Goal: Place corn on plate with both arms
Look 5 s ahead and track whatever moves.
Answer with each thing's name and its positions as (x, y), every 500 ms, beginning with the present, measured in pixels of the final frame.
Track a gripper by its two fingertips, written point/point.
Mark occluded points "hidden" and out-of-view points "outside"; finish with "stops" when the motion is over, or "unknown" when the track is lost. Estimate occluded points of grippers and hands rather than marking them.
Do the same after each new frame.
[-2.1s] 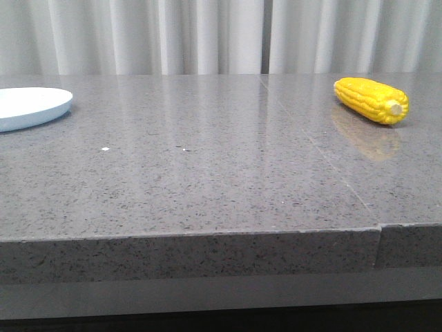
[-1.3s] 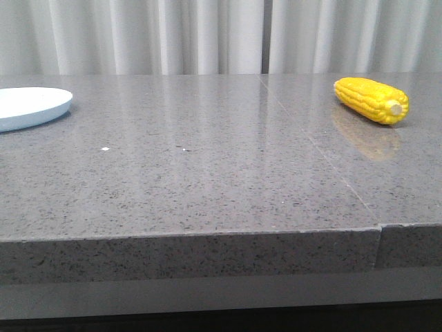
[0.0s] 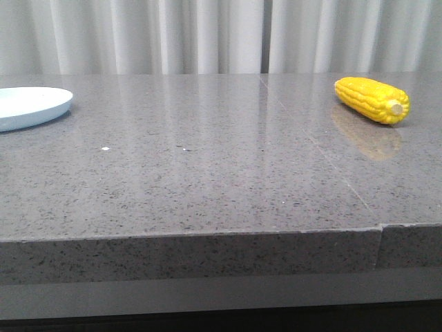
light blue plate: (7, 109) (7, 109) (7, 109) (7, 109) (7, 109) (7, 109) (12, 109) (74, 65) (180, 99) (184, 110) (189, 121)
robot's left gripper: outside outside outside outside outside outside outside (8, 42)/(9, 41) (119, 73)/(120, 73) (129, 100)/(137, 98) (102, 34)/(131, 30)

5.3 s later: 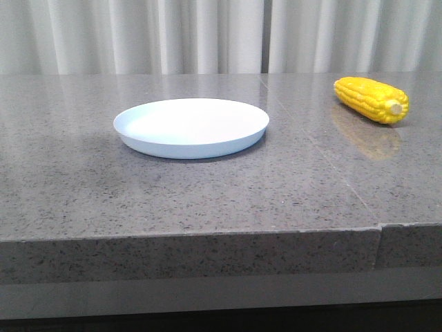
yellow corn cob: (372, 100) (372, 100) (372, 100) (372, 100) (372, 100) (372, 100) (371, 98) (340, 52) (271, 79) (202, 107) (186, 113)
robot's right gripper: outside outside outside outside (407, 30)/outside (349, 78)/(393, 77) (349, 104)/(378, 102) (315, 57)/(343, 55) (194, 57)/(227, 63) (168, 99)/(205, 110) (171, 19)/(224, 36)

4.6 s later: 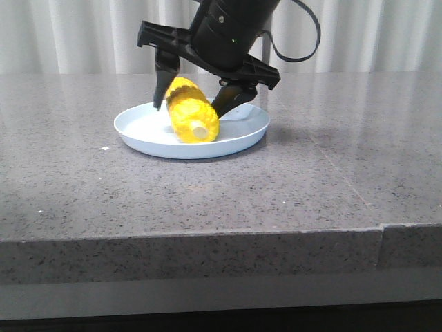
robot's right gripper: (165, 98)/(207, 111) outside/(236, 5) outside outside outside outside stops

